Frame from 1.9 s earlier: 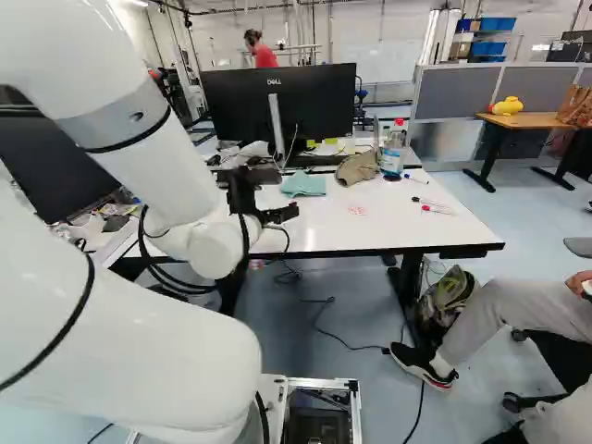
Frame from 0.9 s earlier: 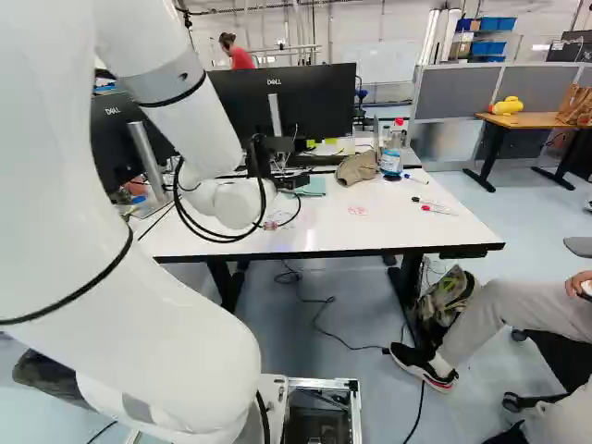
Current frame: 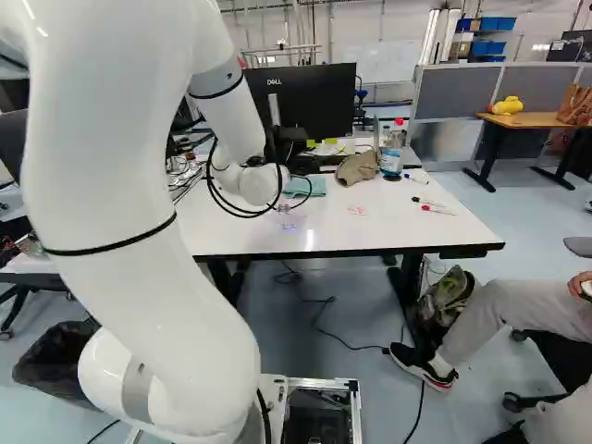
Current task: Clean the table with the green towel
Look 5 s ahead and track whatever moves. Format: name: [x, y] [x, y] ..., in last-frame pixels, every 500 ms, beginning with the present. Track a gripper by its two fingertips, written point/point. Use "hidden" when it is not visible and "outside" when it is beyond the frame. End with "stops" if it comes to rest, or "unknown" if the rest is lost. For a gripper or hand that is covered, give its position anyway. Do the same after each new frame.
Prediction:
green towel: [304, 185] [304, 185] [304, 185] [304, 185] [304, 185] [304, 185] [303, 185] [302, 184] [301, 176] [300, 169] [299, 167]
robot's right gripper: [282, 165]/[317, 166] [286, 166]/[319, 166] [288, 172]/[319, 172] [290, 177]/[319, 178] [290, 184]/[319, 184] [290, 186]/[319, 187] [302, 187]/[309, 188] [303, 184]/[308, 184] [302, 176]/[307, 177] [302, 168]/[307, 168] [300, 163]/[305, 163]

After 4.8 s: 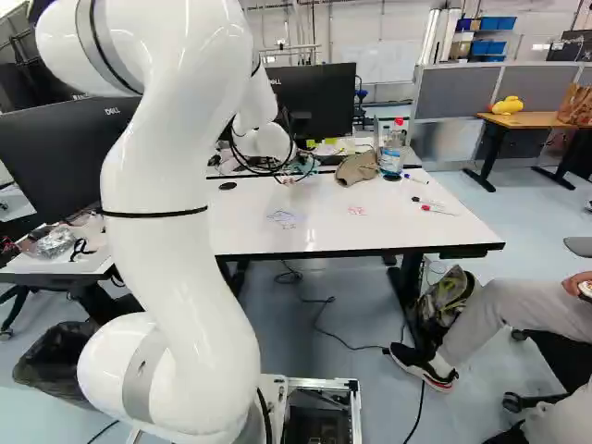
green towel: [300, 166] [297, 170] [294, 175] [292, 180] [290, 185] [289, 190] [288, 200] [289, 208] [290, 215] [292, 220] [296, 218]
robot's right gripper: [301, 164]/[306, 164] [297, 166]/[302, 166] [293, 171]/[298, 171] [291, 177]/[296, 177] [289, 183]/[295, 183] [287, 187]/[293, 187] [287, 198]/[293, 198] [285, 213]/[292, 213] [285, 217]/[291, 217] [285, 222]/[292, 223] [286, 224]/[292, 224]

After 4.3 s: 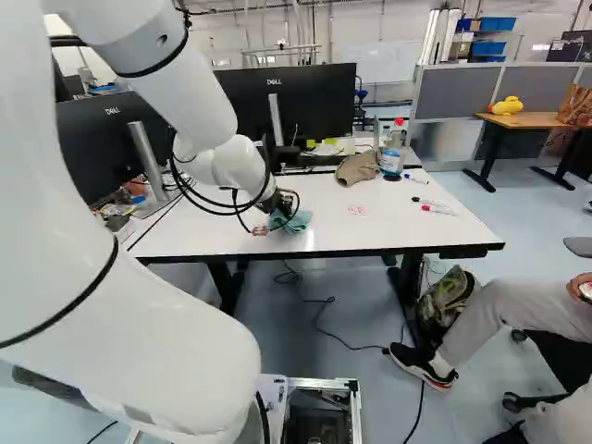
green towel: [290, 220] [294, 219] [298, 217] [302, 216] [297, 212] [287, 211] [278, 214] [278, 219] [288, 221] [297, 219] [300, 215]
robot's right gripper: [285, 219]/[291, 219] [285, 224]/[292, 224] [291, 223]/[298, 224] [301, 217]/[307, 218] [295, 211]/[301, 212] [282, 211]/[287, 211] [270, 215]/[276, 215] [271, 223]/[278, 222] [285, 223]/[291, 223] [300, 222]/[306, 223] [311, 217]/[317, 217]

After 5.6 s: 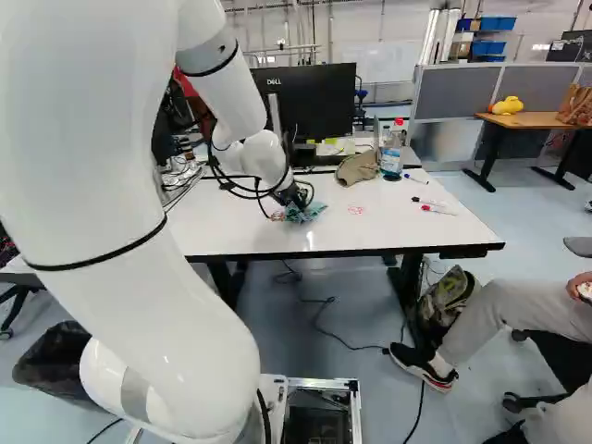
green towel: [304, 211] [292, 212] [280, 214] [273, 218] [279, 222] [291, 223] [302, 223] [298, 221] [285, 220] [269, 219] [254, 219]
robot's right gripper: [299, 212]/[305, 213] [285, 212]/[291, 212] [272, 213]/[278, 213] [266, 221]/[272, 220] [276, 225]/[282, 225] [290, 225]/[297, 226] [302, 225]/[309, 226] [295, 221]/[302, 221] [280, 217]/[286, 218] [265, 217]/[272, 217] [250, 218]/[257, 217]

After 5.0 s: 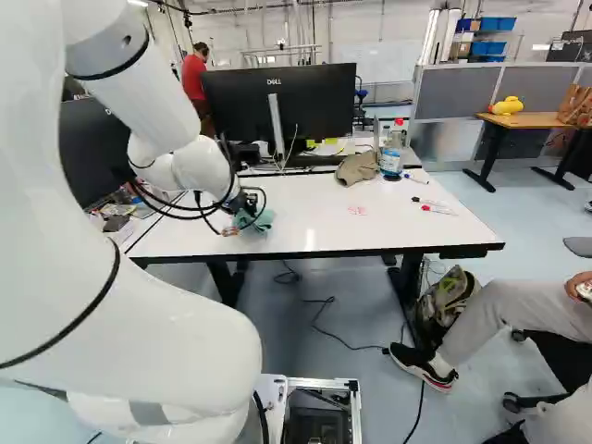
green towel: [254, 219] [239, 220] [243, 215] [247, 209] [260, 202] [273, 197] [280, 200] [282, 205] [283, 208] [283, 210] [278, 216]
robot's right gripper: [250, 218]/[257, 217] [236, 220]/[242, 219] [236, 220]/[242, 219] [245, 207]/[252, 207] [260, 200]/[267, 199] [275, 195]/[281, 195] [278, 197]/[284, 197] [279, 206]/[285, 206] [280, 212]/[286, 212] [280, 216]/[285, 216] [274, 222]/[280, 222]

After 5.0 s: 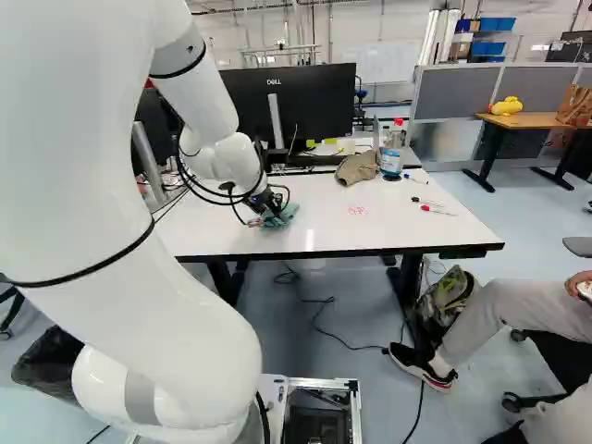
green towel: [278, 216] [271, 212] [273, 210] [285, 208] [288, 212] [282, 218] [277, 215] [279, 208] [278, 204] [274, 203] [261, 202]
robot's right gripper: [274, 222]/[280, 222] [265, 218]/[271, 217] [270, 212]/[276, 212] [283, 212]/[288, 212] [286, 218]/[292, 218] [276, 225]/[282, 225] [271, 221]/[277, 221] [274, 213]/[279, 213] [276, 207]/[281, 207] [271, 203]/[277, 203] [257, 201]/[263, 200]

